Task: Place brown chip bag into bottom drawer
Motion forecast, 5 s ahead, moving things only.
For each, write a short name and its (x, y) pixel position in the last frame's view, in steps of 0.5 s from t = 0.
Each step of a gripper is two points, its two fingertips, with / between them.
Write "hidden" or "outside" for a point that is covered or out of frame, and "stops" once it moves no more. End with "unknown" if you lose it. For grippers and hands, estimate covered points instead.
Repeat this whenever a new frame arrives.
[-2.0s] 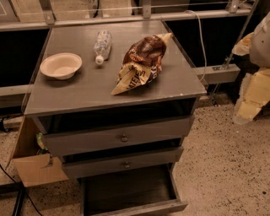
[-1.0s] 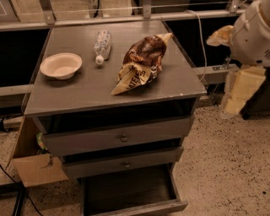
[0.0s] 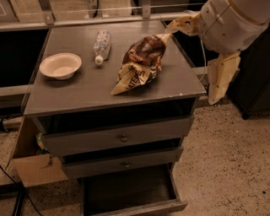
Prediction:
gripper: (165, 31)/(211, 103) (165, 30)/(212, 101) (157, 29)/(209, 91) (145, 29)/(200, 80) (130, 30)/(185, 71) (116, 32)/(171, 65) (106, 38)/(159, 66) (108, 42)/(158, 69) (118, 42)/(166, 69) (128, 40)/(173, 68) (126, 45)/(171, 73)

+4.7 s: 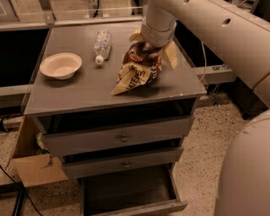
brown chip bag: (142, 64) (142, 64) (140, 66) (139, 67) (139, 67) (143, 65) (147, 62) (153, 61) (165, 62) (176, 64) (181, 65)
gripper: (130, 40)/(174, 69) (124, 47)/(169, 75) (121, 53)/(163, 78) (123, 56)/(156, 77) (133, 59)/(148, 73) (137, 56)/(151, 70) (141, 53)/(154, 66) (148, 52)/(160, 65) (158, 54)/(169, 68) (168, 56)/(178, 72) (171, 58)/(181, 74)

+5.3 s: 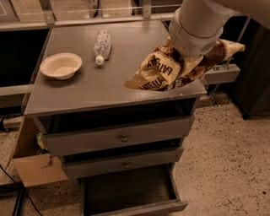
brown chip bag: (182, 65) (189, 78) (186, 89) (180, 101) (170, 115) (164, 125) (165, 129) (162, 143) (161, 155) (161, 166) (162, 171)
gripper: (172, 59)/(181, 76) (178, 72)/(185, 89) (175, 84)/(180, 101) (169, 96)/(173, 112) (162, 109)/(165, 124) (157, 119)/(161, 132) (158, 122)/(161, 135) (156, 137)/(160, 148) (156, 148)/(159, 159) (155, 159)/(159, 168) (156, 163)/(160, 173)

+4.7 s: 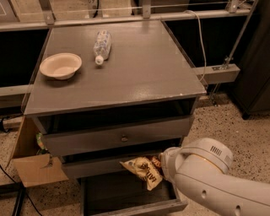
brown chip bag: (161, 170) (162, 171) (162, 173) (162, 175) (159, 180) (155, 186) (152, 191) (150, 194) (148, 192) (144, 191) (142, 190)
gripper: (155, 162)/(159, 172) (156, 164)/(160, 173) (157, 166)/(161, 175) (157, 168)/(161, 177) (154, 173)/(158, 182) (150, 179)/(154, 188) (148, 184)/(151, 192) (145, 187)/(149, 195) (143, 186)/(146, 193) (140, 185)/(143, 192) (138, 184)/(141, 191)

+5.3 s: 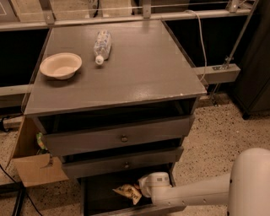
brown chip bag: (141, 189) (139, 188) (137, 186) (136, 185) (134, 184) (133, 183) (132, 185) (134, 185) (134, 186) stops
gripper: (136, 184)/(140, 191) (135, 182)/(138, 189) (134, 181)/(137, 188) (133, 179)/(136, 187) (131, 179)/(135, 185) (130, 179)/(133, 185) (130, 181)/(132, 187) (131, 181)/(134, 188) (131, 182)/(134, 189) (131, 178)/(136, 193) (131, 175)/(138, 196)

